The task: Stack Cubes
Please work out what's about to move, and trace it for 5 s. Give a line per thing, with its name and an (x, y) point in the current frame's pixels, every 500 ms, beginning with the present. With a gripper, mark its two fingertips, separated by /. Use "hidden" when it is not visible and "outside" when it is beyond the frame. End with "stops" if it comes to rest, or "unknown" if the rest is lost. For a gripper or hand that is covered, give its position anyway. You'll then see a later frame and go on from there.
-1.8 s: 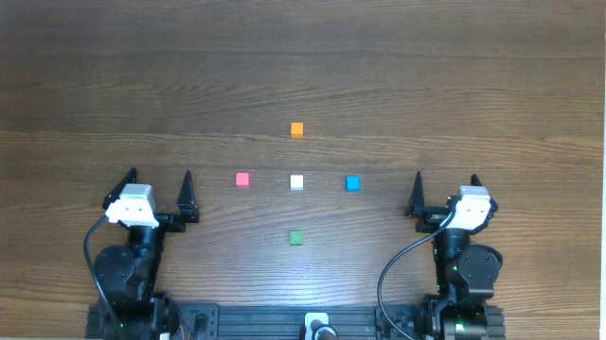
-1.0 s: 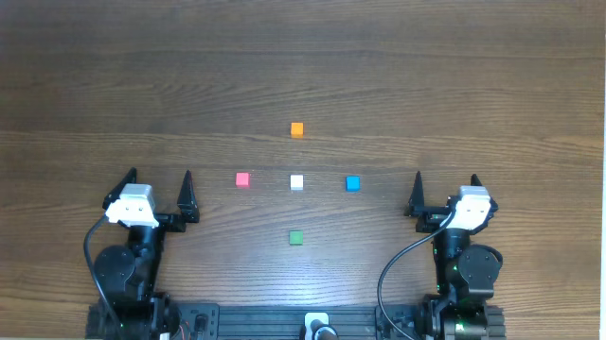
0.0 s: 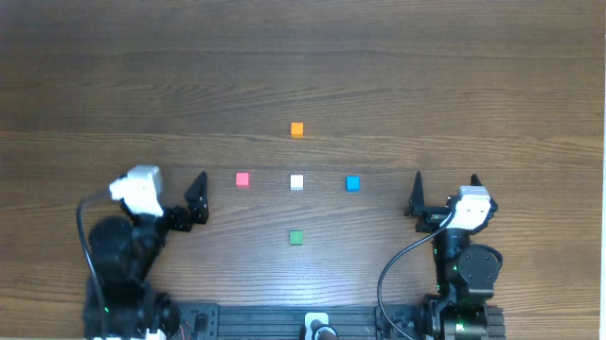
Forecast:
robot's left gripper: (159, 169)/(204, 173) (212, 153)/(257, 151) (224, 179)/(267, 174) (230, 180)/(271, 177) (231, 178)/(269, 179) (229, 176)/(265, 176) (234, 181)/(258, 181) (243, 181)/(250, 181) (274, 176)/(283, 175) (294, 178)/(303, 177) (294, 180)/(303, 179)

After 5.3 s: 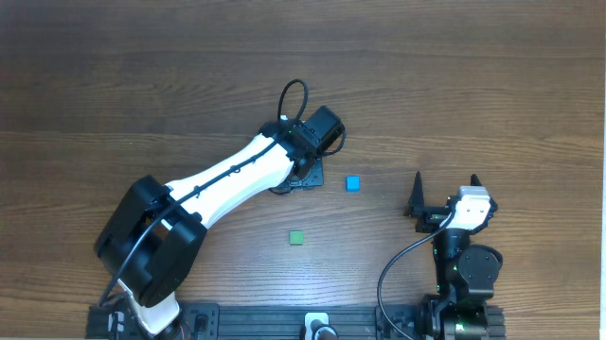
robot's left gripper: (294, 179)/(303, 178) (294, 179)/(302, 179) (293, 180)/(302, 180) (294, 180)/(303, 179) (292, 180)/(303, 179) (285, 177)/(311, 175) (290, 120)/(316, 116) (288, 133)/(310, 130) (288, 132)/(309, 130) (289, 133)/(309, 132) (295, 134)/(304, 133)

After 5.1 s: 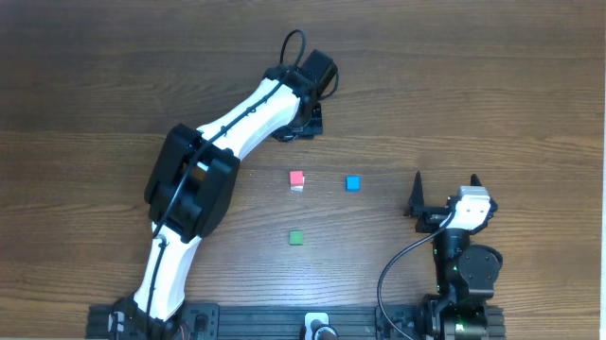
robot's left gripper: (295, 134)/(303, 133) (299, 133)/(307, 133) (297, 162)/(307, 162) (296, 172)/(305, 171) (295, 173)/(304, 173) (295, 176)/(304, 176) (294, 178)/(303, 177) (294, 178)/(303, 177) (294, 178)/(303, 178) (283, 172)/(323, 167) (201, 84)/(241, 58)

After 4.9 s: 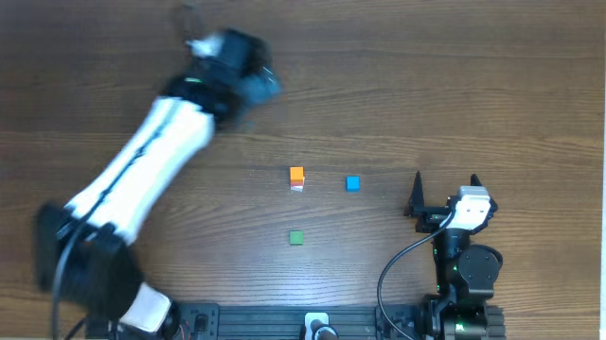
robot's left gripper: (226, 101)/(266, 79) (118, 99)/(159, 73) (98, 148)/(148, 139) (136, 158)/(187, 164) (154, 167)/(203, 177) stops
robot's right gripper: (423, 173)/(474, 175) (423, 173)/(474, 175) (423, 173)/(475, 175) (423, 173)/(475, 175) (423, 173)/(474, 175) (423, 173)/(474, 175) (424, 170)/(476, 172) (408, 168)/(458, 163) (365, 182)/(407, 174) (292, 221)/(334, 208) (286, 232)/(330, 227)

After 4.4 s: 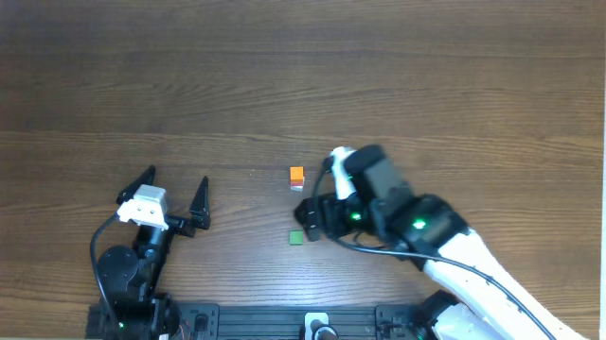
robot's right gripper: (302, 211)/(343, 199) (286, 232)/(331, 226) (282, 235)/(326, 232) (283, 240)/(326, 238) (284, 240)/(323, 239) (287, 241)/(320, 240) (290, 241)/(311, 240) (290, 242)/(306, 241) (293, 241)/(303, 241) (299, 233)/(306, 233) (300, 170)/(307, 170)

